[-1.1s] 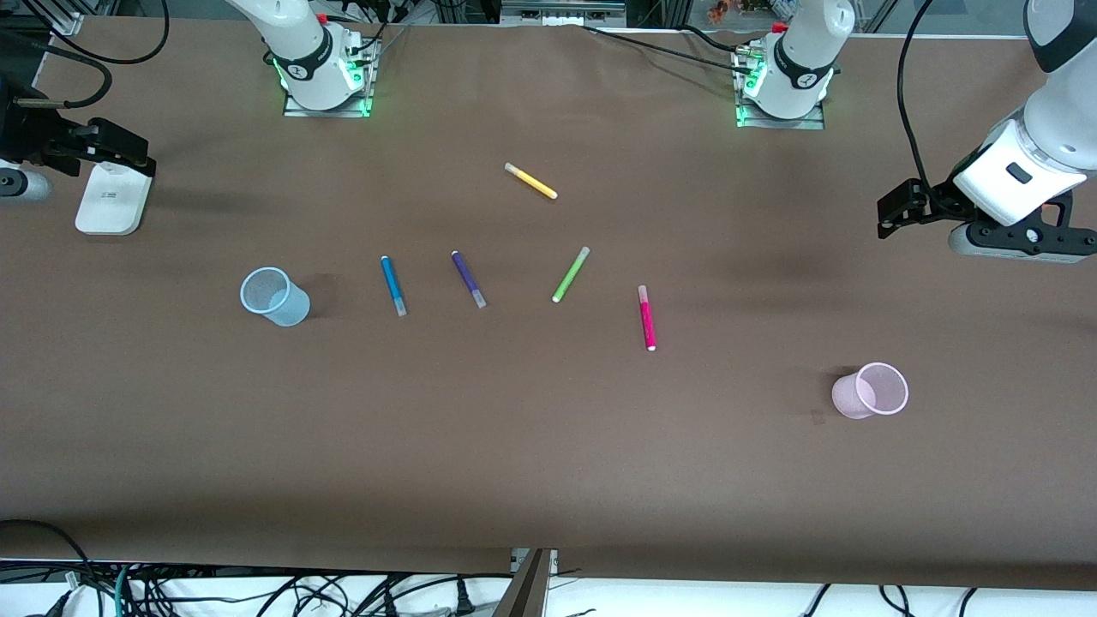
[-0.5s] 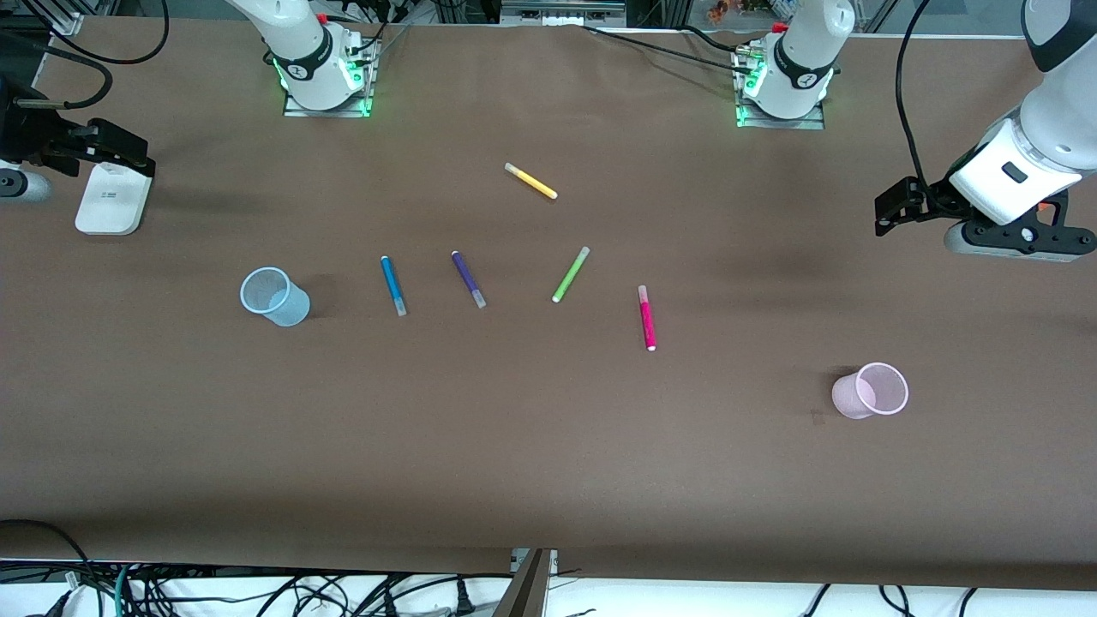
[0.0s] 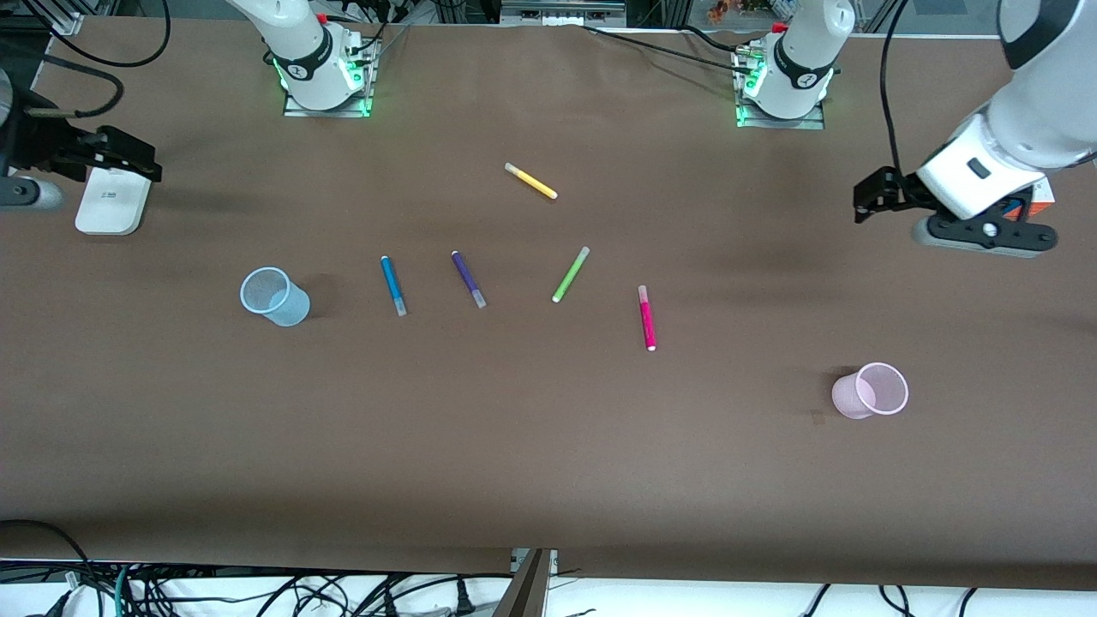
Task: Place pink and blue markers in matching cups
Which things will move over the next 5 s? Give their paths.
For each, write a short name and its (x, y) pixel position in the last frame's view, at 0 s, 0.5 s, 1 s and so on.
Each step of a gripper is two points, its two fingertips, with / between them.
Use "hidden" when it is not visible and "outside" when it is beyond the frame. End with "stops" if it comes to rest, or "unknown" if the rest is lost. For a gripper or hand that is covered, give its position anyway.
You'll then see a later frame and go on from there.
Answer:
blue marker: (393, 286) (393, 286) (393, 286) (393, 286) (393, 286) (393, 286) hidden hidden hidden (288, 304) (271, 298)
pink marker: (646, 317) (646, 317) (646, 317) (646, 317) (646, 317) (643, 318) (653, 320) (713, 318) (815, 314) (887, 361) (889, 389)
robot's left gripper: (857, 217)/(924, 226) (775, 240)/(832, 256) (669, 298)/(715, 313) (621, 286)/(664, 295) (625, 282)/(663, 289) (635, 287)/(650, 290) (641, 290)/(648, 292) (702, 280)/(711, 281) (833, 277)/(842, 281) (940, 324)/(947, 331) (960, 358)/(965, 367)
robot's right gripper: (88, 176)/(157, 176) (210, 254)/(270, 247) (318, 315)/(368, 302) (353, 329)/(398, 315) (370, 324)/(413, 309) (383, 319)/(411, 310) (395, 316)/(400, 314) (371, 323)/(377, 320) (335, 320)/(340, 315) (292, 313)/(294, 307) (281, 301)/(282, 295)

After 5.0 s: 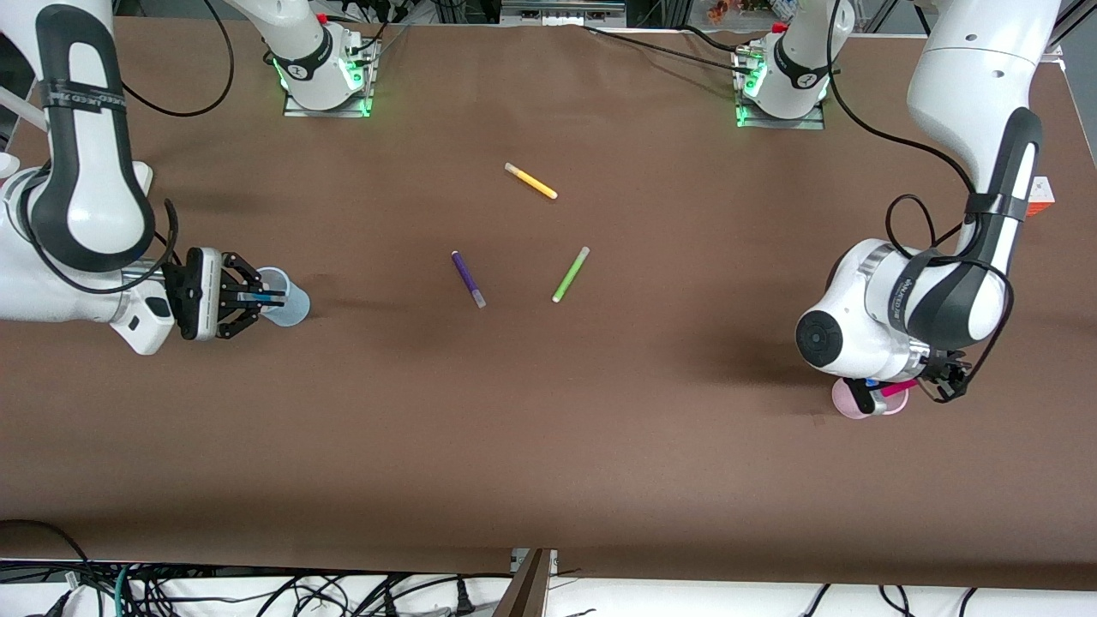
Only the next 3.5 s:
robot's left gripper: (961, 358)/(967, 366) (946, 349)/(960, 378) (906, 318)/(945, 364) (870, 301)/(933, 326) (950, 311)/(1023, 322) (932, 288)/(1003, 295) (916, 261)/(985, 268) (910, 261)/(979, 268)
robot's right gripper: (280, 303)/(281, 296) (280, 288)/(280, 282) (275, 304)/(277, 271) (236, 320)/(262, 279) (241, 285)/(289, 274) (202, 232)/(260, 231) (120, 169)/(188, 170) (123, 161)/(190, 163)

